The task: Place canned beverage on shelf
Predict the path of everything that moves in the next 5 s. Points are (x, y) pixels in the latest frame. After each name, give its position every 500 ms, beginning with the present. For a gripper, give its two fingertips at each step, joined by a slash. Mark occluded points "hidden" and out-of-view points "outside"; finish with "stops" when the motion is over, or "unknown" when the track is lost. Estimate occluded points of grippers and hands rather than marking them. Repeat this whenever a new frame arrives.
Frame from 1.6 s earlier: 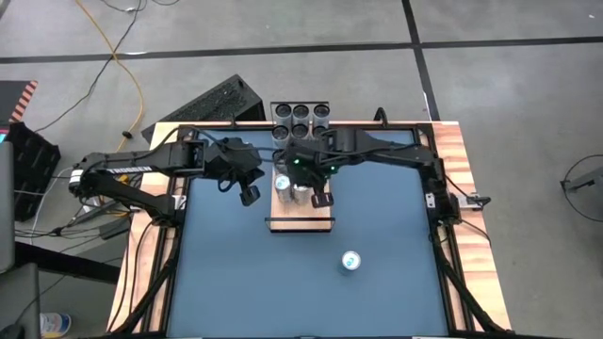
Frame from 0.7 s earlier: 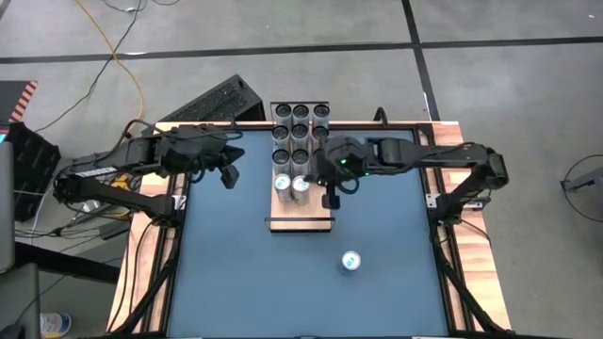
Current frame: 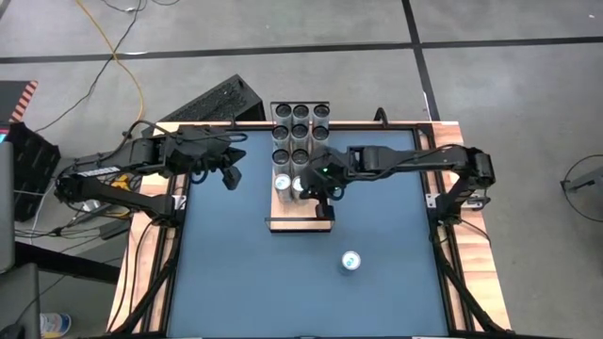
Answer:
robot's left gripper: (246, 152)/(246, 152) (246, 152)/(246, 152) (246, 152)/(246, 152) (246, 152)/(246, 152) (246, 152)/(246, 152) (263, 156)/(263, 156) (282, 180)/(282, 181) (283, 200)/(283, 200) stops
robot's right gripper: (300, 197)/(300, 197) (301, 197)/(301, 197) (301, 194)/(301, 194) (301, 190)/(301, 190) (297, 189)/(297, 189) (322, 185)/(322, 185) (377, 233)/(377, 232) (376, 254)/(359, 241) (362, 269)/(344, 258) (367, 269)/(349, 259) (359, 270)/(343, 258)

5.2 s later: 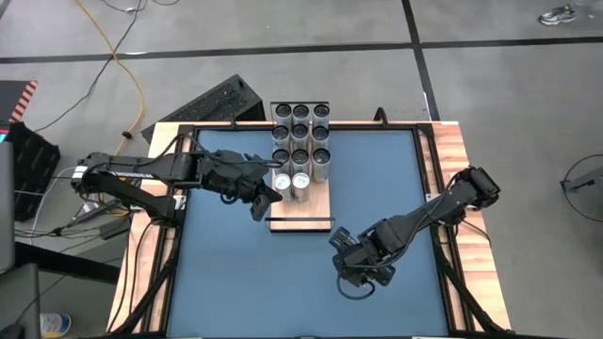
robot's left gripper: (283, 197)/(283, 198) (283, 196)/(283, 196) (283, 196)/(283, 196) (283, 196)/(283, 196) (283, 191)/(283, 191) (283, 185)/(283, 185) (284, 180)/(284, 180) (282, 174)/(283, 175) (281, 169)/(281, 169) stops
robot's right gripper: (360, 270)/(344, 257) (359, 269)/(344, 256) (356, 273)/(345, 263) (352, 271)/(345, 258) (336, 263)/(338, 249) (331, 262)/(337, 249) (341, 258)/(347, 245) (351, 241)/(357, 229) (363, 218)/(369, 205) (368, 195)/(376, 184) (354, 200)/(362, 189)

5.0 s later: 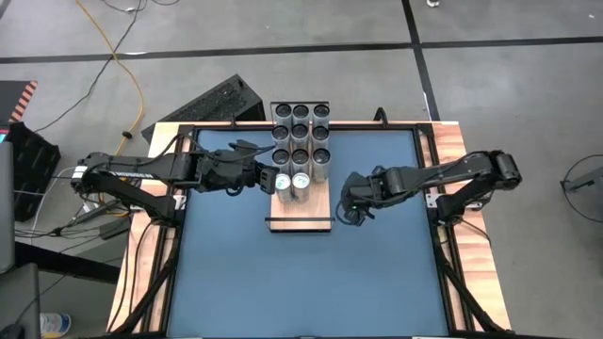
robot's left gripper: (280, 168)/(280, 168) (282, 170)/(282, 170) (288, 171)/(293, 174) (289, 175)/(295, 180) (288, 176)/(298, 186) (288, 178)/(298, 188) (297, 181)/(303, 193) stops
robot's right gripper: (354, 200)/(361, 189) (345, 195)/(353, 186) (345, 198)/(354, 185) (346, 196)/(356, 184) (346, 196)/(355, 183) (341, 194)/(351, 179) (369, 206)/(372, 185) (362, 213)/(363, 192) (355, 207)/(352, 187) (351, 210)/(346, 192) (350, 204)/(350, 195)

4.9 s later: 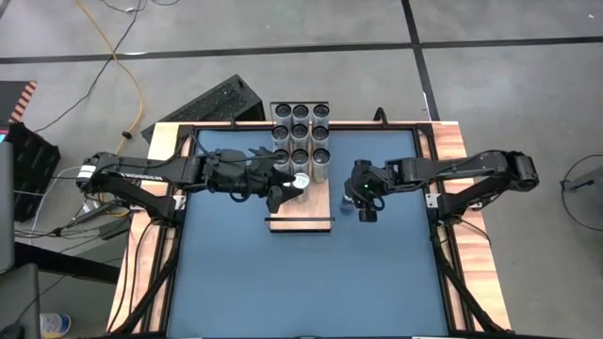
robot's left gripper: (297, 179)/(304, 190) (297, 179)/(304, 190) (296, 180)/(302, 192) (295, 180)/(302, 193) (294, 181)/(301, 193) (294, 180)/(301, 193) (293, 181)/(300, 194) (299, 185)/(304, 201) (335, 187)/(338, 207) (356, 197)/(354, 216) (363, 188)/(360, 207)
robot's right gripper: (351, 206)/(350, 194) (343, 202)/(344, 196) (349, 198)/(348, 191) (355, 210)/(348, 187) (354, 203)/(349, 186) (351, 201)/(352, 189) (346, 198)/(345, 184) (366, 216)/(364, 197) (394, 215)/(398, 196) (402, 226)/(406, 207) (407, 236)/(410, 216)

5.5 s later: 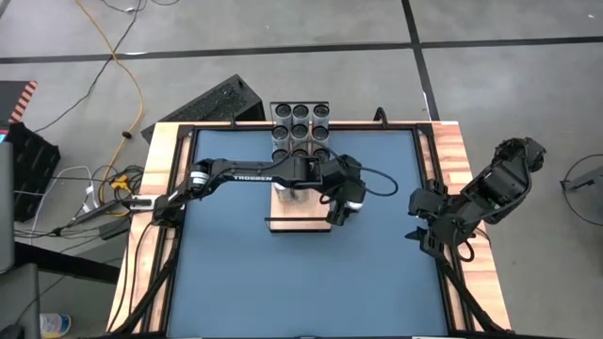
silver beverage can: (352, 206) (352, 206) (352, 206) (352, 206) (352, 206) (352, 203) (342, 190) (338, 191) (337, 198) (328, 184) (318, 169)
robot's left gripper: (363, 193)/(359, 212) (363, 189)/(358, 207) (363, 193)/(356, 209) (362, 197)/(354, 213) (361, 198)/(355, 211) (360, 196)/(355, 209) (360, 180)/(356, 195) (339, 179)/(336, 194) (344, 192)/(338, 207) (324, 164)/(319, 181) (328, 157)/(321, 173)
robot's right gripper: (407, 236)/(410, 216) (407, 236)/(410, 216) (406, 234)/(409, 214) (406, 234)/(409, 214) (406, 234)/(409, 214) (406, 234)/(409, 214) (406, 233)/(408, 212) (404, 230)/(406, 209) (404, 230)/(406, 209) (393, 212)/(399, 192) (388, 201)/(397, 184)

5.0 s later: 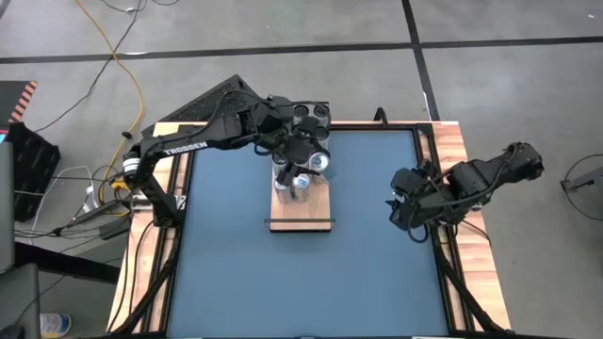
silver beverage can: (318, 169) (328, 186) stops
robot's left gripper: (328, 157)/(321, 173) (339, 178)/(329, 192) (339, 175)/(329, 188) (334, 173)/(325, 185) (331, 171)/(321, 183) (329, 176)/(319, 187) stops

